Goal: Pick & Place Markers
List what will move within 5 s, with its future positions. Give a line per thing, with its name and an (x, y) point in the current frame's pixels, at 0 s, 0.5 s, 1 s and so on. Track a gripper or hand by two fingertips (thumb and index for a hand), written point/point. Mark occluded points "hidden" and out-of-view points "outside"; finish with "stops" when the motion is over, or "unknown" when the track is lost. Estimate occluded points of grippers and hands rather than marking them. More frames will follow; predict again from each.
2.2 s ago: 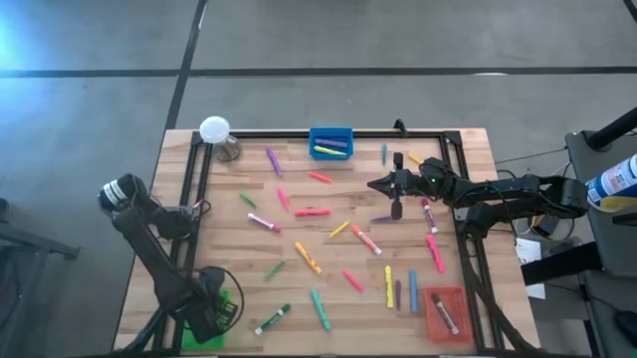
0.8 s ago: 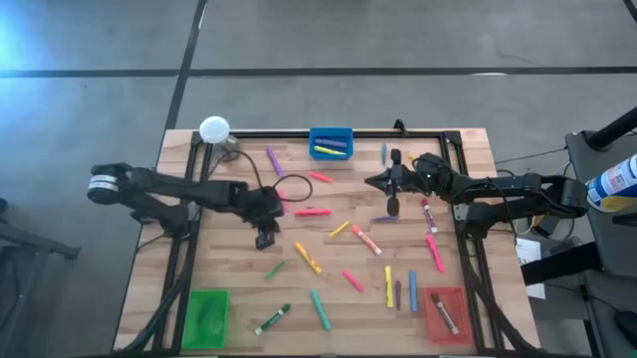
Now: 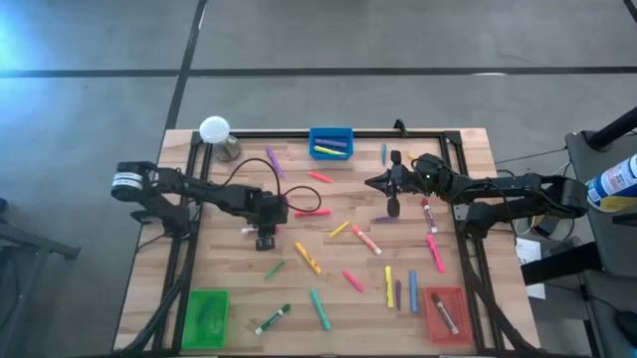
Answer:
magenta marker with white label: (260, 230) (293, 219) (308, 213) (322, 207) (347, 223) (371, 240) (386, 250) hidden hidden hidden hidden
robot's left gripper: (274, 227)/(274, 232) (305, 212)/(306, 215) (327, 197)/(327, 200) (328, 196)/(328, 199) (327, 196)/(327, 200) (310, 191)/(311, 196) (300, 194)/(301, 199) stops
robot's right gripper: (365, 183)/(365, 183) (364, 185)/(364, 184) (345, 208)/(345, 200) (321, 210)/(321, 198) (319, 209)/(319, 206) (350, 229)/(351, 226) (405, 278)/(407, 276) (439, 314)/(443, 312) (440, 314)/(444, 312) (439, 317)/(445, 314) (420, 299)/(427, 293)

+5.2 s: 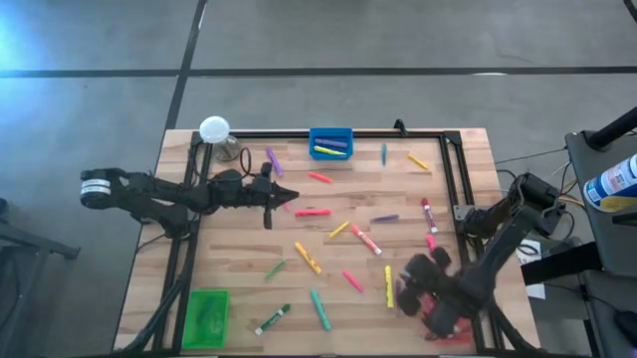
robot's left gripper: (298, 193)/(298, 194) (295, 199)/(295, 199) (294, 206)/(294, 206) (291, 199)/(292, 201) (302, 205)/(303, 211) (303, 211)/(304, 217) (301, 212)/(302, 215) (316, 200)/(316, 204) (313, 206)/(312, 209) (312, 206)/(312, 210) (306, 200)/(307, 208)
robot's right gripper: (400, 274)/(404, 270) (356, 249)/(356, 249) (354, 229)/(355, 228) (353, 230)/(355, 223) (352, 230)/(354, 223) (352, 230)/(354, 223) (349, 230)/(350, 224) (336, 225)/(336, 219) (318, 207)/(322, 194) (311, 203)/(312, 199) (325, 177)/(327, 173)

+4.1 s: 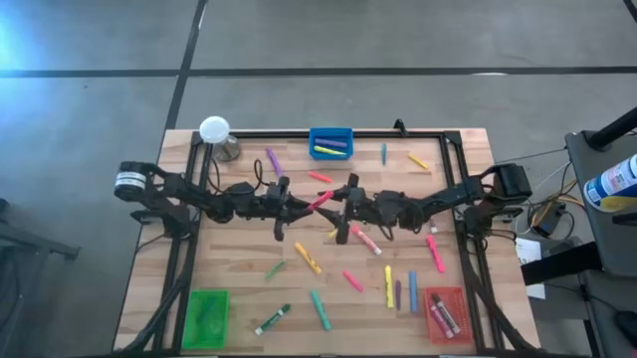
pink highlighter: (320, 201) hidden hidden hidden hidden hidden (331, 144) stops
human hand: outside outside outside (366, 355)/(368, 343) (357, 346)/(361, 331) (357, 348)/(360, 335) (358, 355)/(361, 345) outside outside outside outside
robot's left gripper: (313, 206)/(312, 209) (312, 205)/(312, 210) (303, 201)/(304, 209) (299, 203)/(300, 211) (300, 203)/(301, 211) (300, 203)/(301, 211) (299, 203)/(300, 211) (297, 216)/(298, 222) (279, 258)/(279, 259) (268, 255)/(270, 262) (276, 254)/(276, 262)
robot's right gripper: (314, 207)/(317, 194) (312, 203)/(313, 200) (329, 164)/(331, 160) (331, 135)/(332, 132) (329, 144)/(330, 142) (328, 146)/(330, 139) (324, 151)/(324, 150) (342, 176)/(342, 176) (358, 198)/(358, 198) stops

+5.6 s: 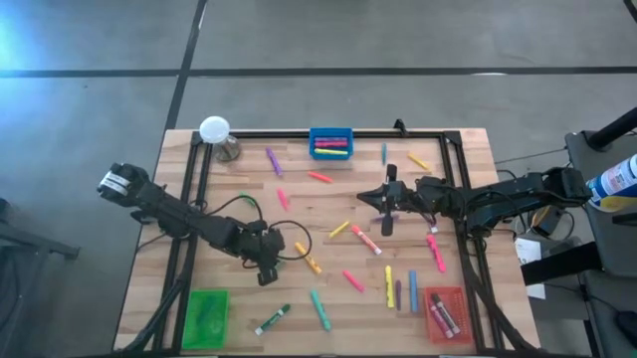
short green marker: (275, 270) hidden hidden hidden hidden (204, 292) (199, 301) hidden hidden hidden (212, 314)
robot's left gripper: (278, 254)/(279, 261) (281, 256)/(284, 263) (279, 259)/(281, 265) (275, 261)/(276, 262) (253, 282)/(252, 284) (216, 298)/(215, 299) (200, 315)/(199, 316) (204, 320)/(202, 321) (208, 318)/(202, 321) (224, 293)/(223, 295) (281, 268)/(281, 268)

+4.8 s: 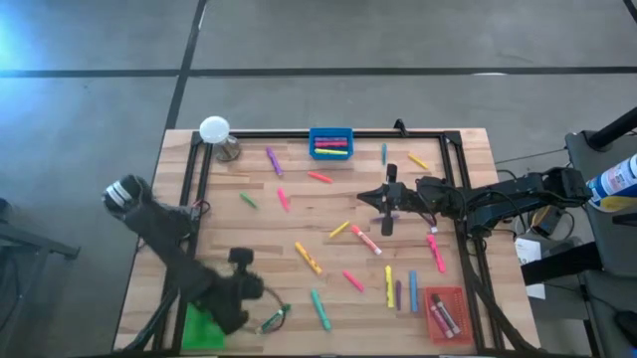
orange marker with white label: (366, 240) (366, 240) (366, 240) (366, 240) (366, 240) (373, 239) (375, 239) (377, 240) (385, 246) (402, 261) (419, 276)
robot's left gripper: (262, 281)/(262, 281) (293, 242)/(293, 243) (295, 218)/(295, 218) stops
robot's right gripper: (357, 196)/(357, 196) (357, 196)/(357, 195) (356, 213)/(359, 205) (366, 236)/(373, 226) (356, 238)/(362, 228) (363, 235)/(365, 233) (385, 241)/(385, 240) (369, 241)/(372, 235) (361, 235)/(365, 227) (363, 235)/(365, 232) (397, 263)/(400, 259)

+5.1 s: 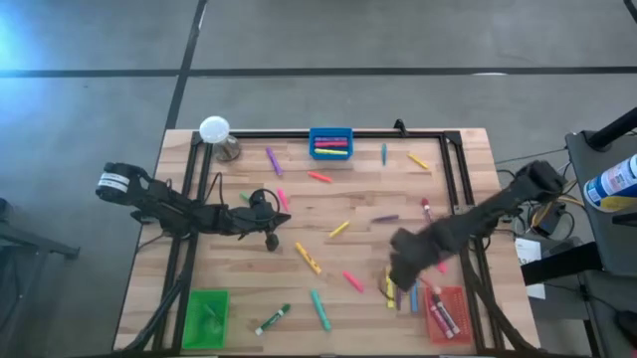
orange marker with white label: (422, 278) (455, 313) stops
robot's left gripper: (291, 217)/(291, 217) (290, 217)/(290, 217) (291, 220)/(291, 220) (293, 221)/(293, 221) (298, 223)/(298, 223) (283, 202)/(287, 207) (257, 202)/(262, 206) (282, 196)/(287, 199) (281, 196)/(286, 199) (270, 197)/(275, 201) (269, 201)/(271, 205)
robot's right gripper: (407, 270)/(410, 267) (440, 298)/(444, 295) (435, 299)/(442, 292) (414, 291)/(416, 286) (368, 258)/(368, 258) (348, 236)/(348, 236) (345, 239)/(345, 239) stops

